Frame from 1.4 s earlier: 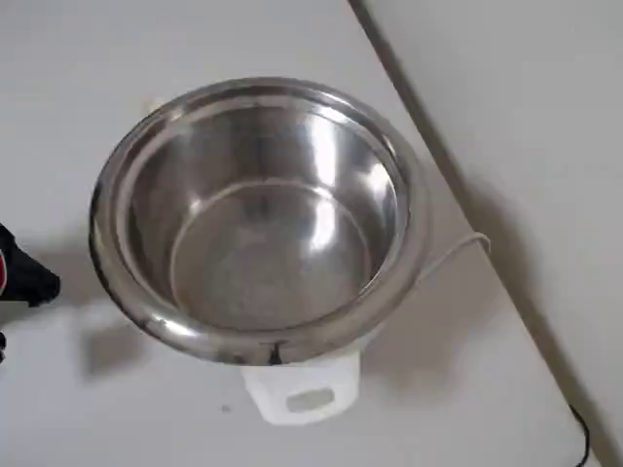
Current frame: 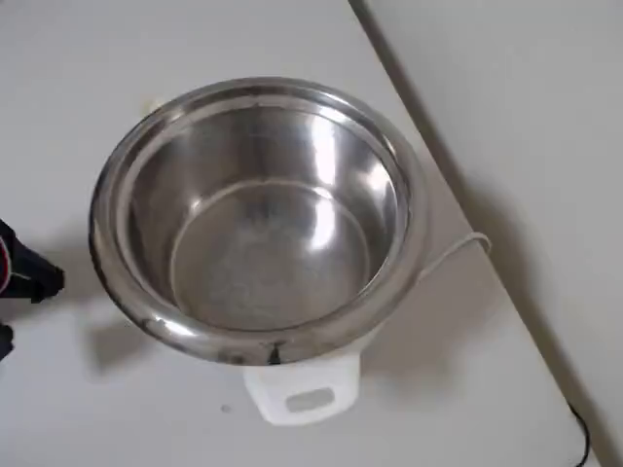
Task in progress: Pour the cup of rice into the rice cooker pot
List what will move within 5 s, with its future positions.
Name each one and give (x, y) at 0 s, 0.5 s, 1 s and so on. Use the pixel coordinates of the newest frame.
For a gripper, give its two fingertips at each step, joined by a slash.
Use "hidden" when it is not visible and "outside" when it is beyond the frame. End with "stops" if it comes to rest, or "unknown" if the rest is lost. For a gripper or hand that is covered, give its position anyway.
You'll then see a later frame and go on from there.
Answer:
translucent plastic cup: (169, 125) (169, 125) (169, 125) (169, 125) (169, 125) (170, 124) (174, 122) (178, 121) (185, 106) (192, 92) (193, 76)
black robot gripper: (58, 286)/(61, 275) (89, 242)/(88, 232) (120, 198)/(114, 188) (147, 170)/(133, 153) (170, 165)/(141, 132) (190, 160)/(149, 114) (195, 152)/(159, 107) (201, 145)/(168, 101) (208, 131)/(174, 91) (215, 117)/(179, 82) (219, 99)/(180, 64)

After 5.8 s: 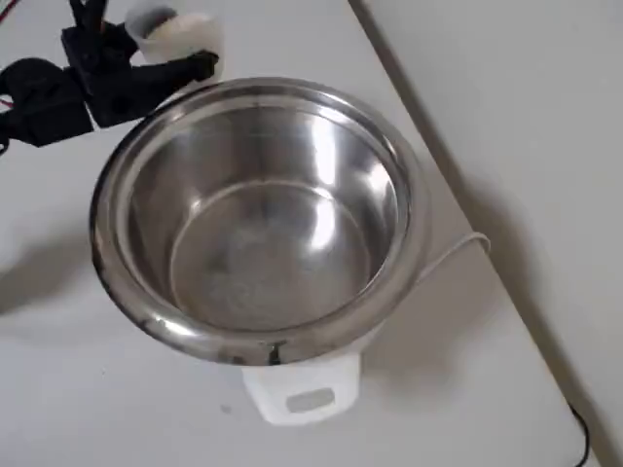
translucent plastic cup: (180, 47) (205, 47) (230, 47) (236, 53) (242, 60) (248, 66) (224, 47) (200, 27) (185, 16) hidden hidden
black robot gripper: (215, 61)/(170, 16) (238, 81)/(196, 11) (260, 101)/(222, 7) (264, 85)/(243, 19) (268, 69)/(263, 31) (273, 54)/(284, 43) (256, 46)/(257, 26) (240, 39)/(230, 10) (219, 28)/(199, 0) (190, 12)/(161, 0) (192, 117)/(162, 86)

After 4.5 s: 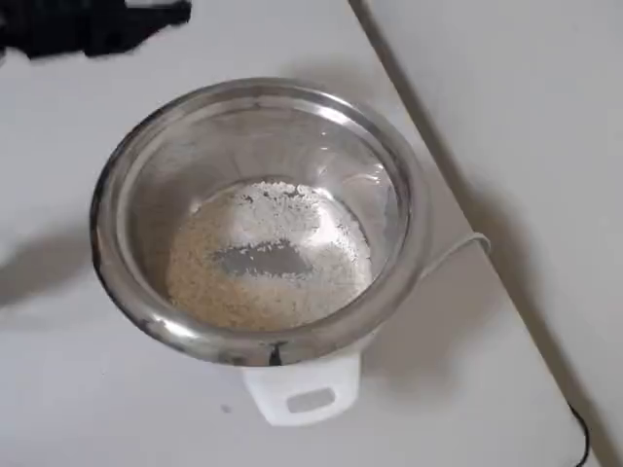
black robot gripper: (190, 12)/(161, 0) (192, 117)/(162, 86) (187, 169)/(158, 126) (174, 172)/(141, 124) (154, 154)/(110, 105) (134, 137)/(80, 86) (107, 183)/(69, 144) (77, 244)/(62, 222) (54, 294)/(56, 284) stops

